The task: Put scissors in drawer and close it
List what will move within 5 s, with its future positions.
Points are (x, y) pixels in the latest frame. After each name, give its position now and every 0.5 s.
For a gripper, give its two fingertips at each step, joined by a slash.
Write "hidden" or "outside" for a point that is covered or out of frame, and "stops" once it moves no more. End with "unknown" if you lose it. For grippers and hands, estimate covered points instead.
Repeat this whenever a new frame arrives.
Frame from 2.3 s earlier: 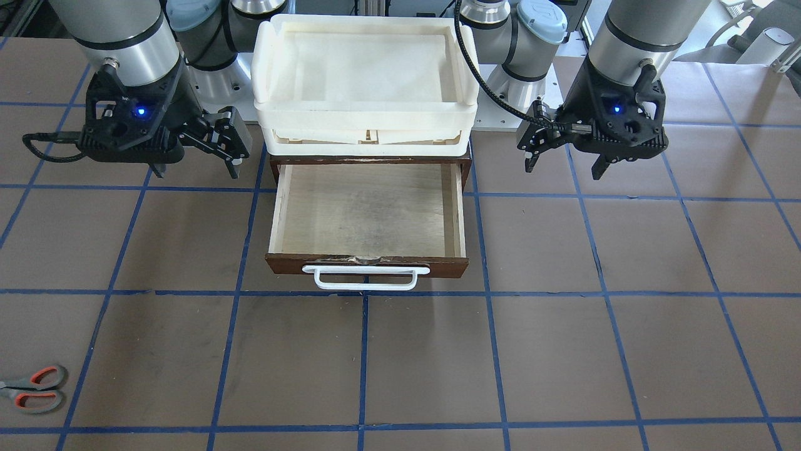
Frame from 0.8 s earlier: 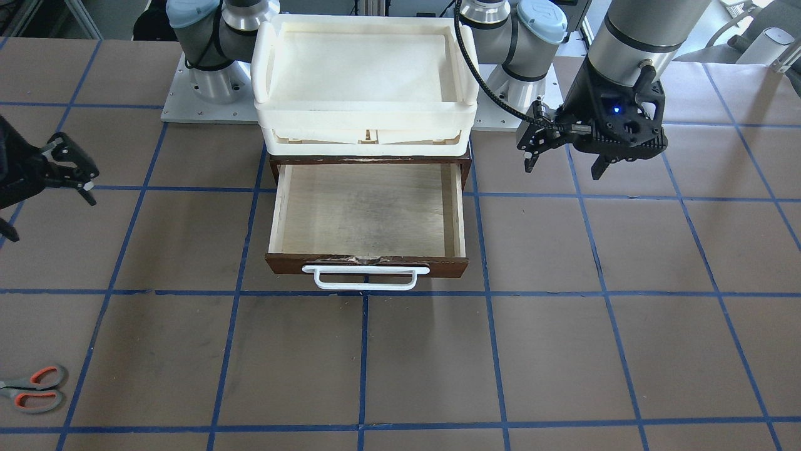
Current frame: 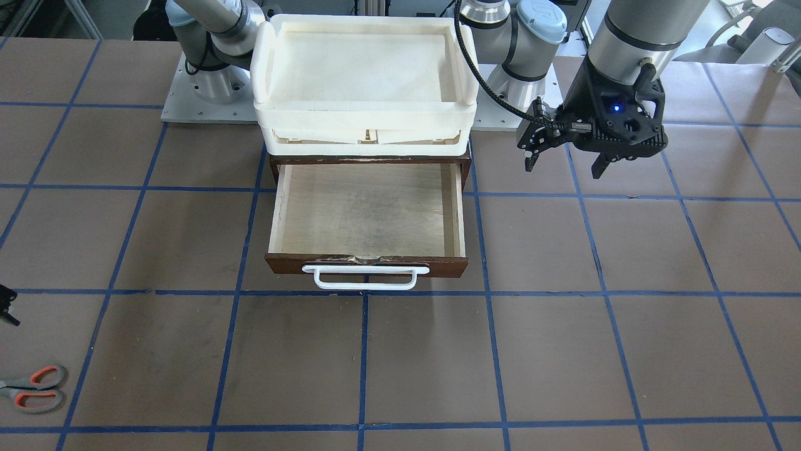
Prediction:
scissors with orange-grey handles: (12, 388) (12, 388) (12, 388) (12, 388) (12, 388) (8, 387) (11, 375) (38, 327) (68, 279) (179, 247) (290, 215)
robot's right gripper: (16, 324)/outside (9, 363)/outside (21, 368)/outside (22, 368)/outside (22, 374)/(4, 407) (17, 380)/(7, 399) (1, 379)/outside outside (56, 277)/(48, 298) (174, 218)/(170, 237) (298, 197)/(297, 214)

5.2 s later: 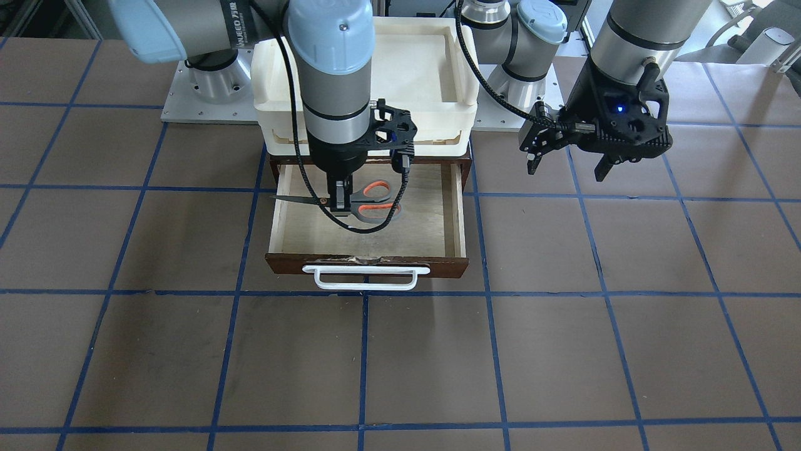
scissors with orange-grey handles: (340, 200) (375, 214) (379, 224) (380, 233) stops
robot's left gripper: (594, 177)/(532, 171) (594, 178)/(532, 172) (596, 180)/(534, 174) (594, 177)/(532, 172) (590, 180)/(529, 175) (588, 183)/(527, 178) (588, 187)/(528, 182) (598, 195)/(536, 191) (595, 197)/(533, 193) (579, 199)/(516, 195) (543, 227)/(481, 223)
robot's right gripper: (338, 198)/(338, 214) (378, 211)/(378, 226) (379, 217)/(379, 232) (379, 215)/(380, 235) (377, 200)/(377, 245) (335, 209)/(313, 254) (245, 192)/(189, 229) (238, 169)/(168, 184) (232, 158)/(162, 158) (235, 151)/(166, 147) (235, 160)/(167, 157)

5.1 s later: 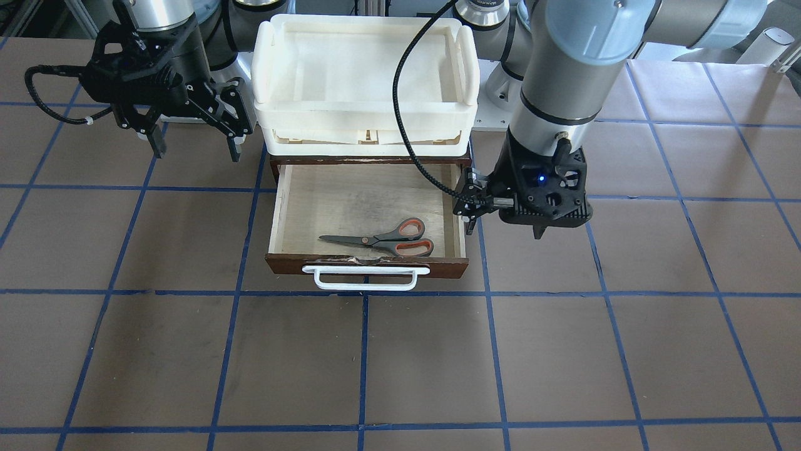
scissors with orange-grey handles: (380, 238) (380, 238) (380, 238) (380, 238) (380, 238) (380, 237) (380, 234) (380, 231) (380, 228) (380, 225) (380, 220)
robot's left gripper: (534, 234)/(472, 231) (479, 280)/(421, 283) (452, 311)/(396, 315) (439, 326)/(387, 331) (434, 317)/(384, 324) (435, 299)/(386, 309) (438, 288)/(389, 298) (442, 272)/(393, 283) (441, 264)/(392, 275) (442, 276)/(393, 288) (438, 269)/(390, 281)

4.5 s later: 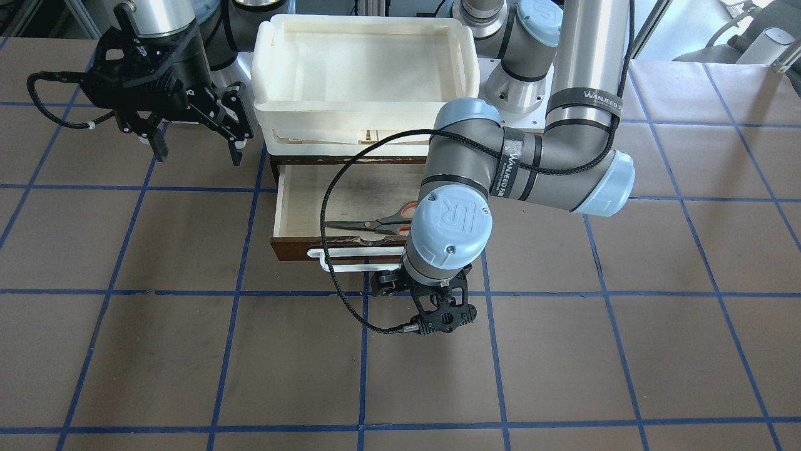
scissors with orange-grey handles: (380, 224) (380, 220) (380, 215) (380, 208) (380, 199) (380, 191) (380, 184) hidden hidden hidden hidden
wooden drawer with white handle: (369, 208) (369, 204) (369, 201) (369, 196) (369, 190) (369, 185) (369, 181) (369, 177) stops
robot's left gripper: (441, 276)/(393, 288) (438, 268)/(390, 280) (438, 256)/(390, 268) (440, 242)/(392, 255) (440, 233)/(394, 245) (440, 222)/(394, 234) (436, 213)/(391, 227) (435, 206)/(390, 219) (436, 197)/(392, 210) (437, 191)/(392, 205) (435, 190)/(390, 204)
robot's right gripper: (236, 164)/(168, 161) (236, 164)/(169, 161) (236, 164)/(169, 161) (236, 164)/(169, 161) (236, 164)/(168, 161) (236, 164)/(169, 161) (236, 164)/(168, 161) (236, 164)/(169, 161) (236, 163)/(168, 161) (246, 158)/(180, 157) (251, 148)/(186, 147)

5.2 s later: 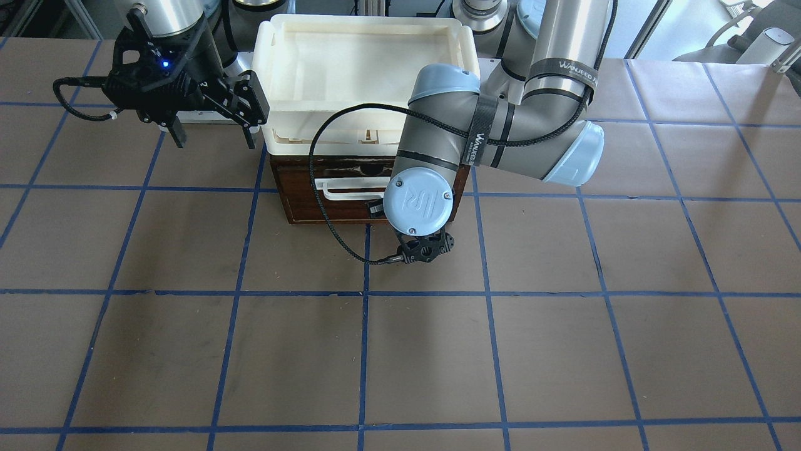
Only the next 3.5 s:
robot's left gripper: (432, 189)/(388, 203) (429, 187)/(385, 200) (430, 186)/(385, 199) (464, 209)/(412, 220) (545, 231)/(485, 232) (627, 206)/(561, 206) (633, 191)/(569, 192) (619, 185)/(557, 185)
robot's right gripper: (252, 147)/(188, 146) (252, 147)/(188, 146) (253, 147)/(189, 147) (253, 147)/(189, 146) (254, 147)/(190, 147) (251, 147)/(187, 146) (249, 148)/(184, 147) (224, 153)/(158, 149)

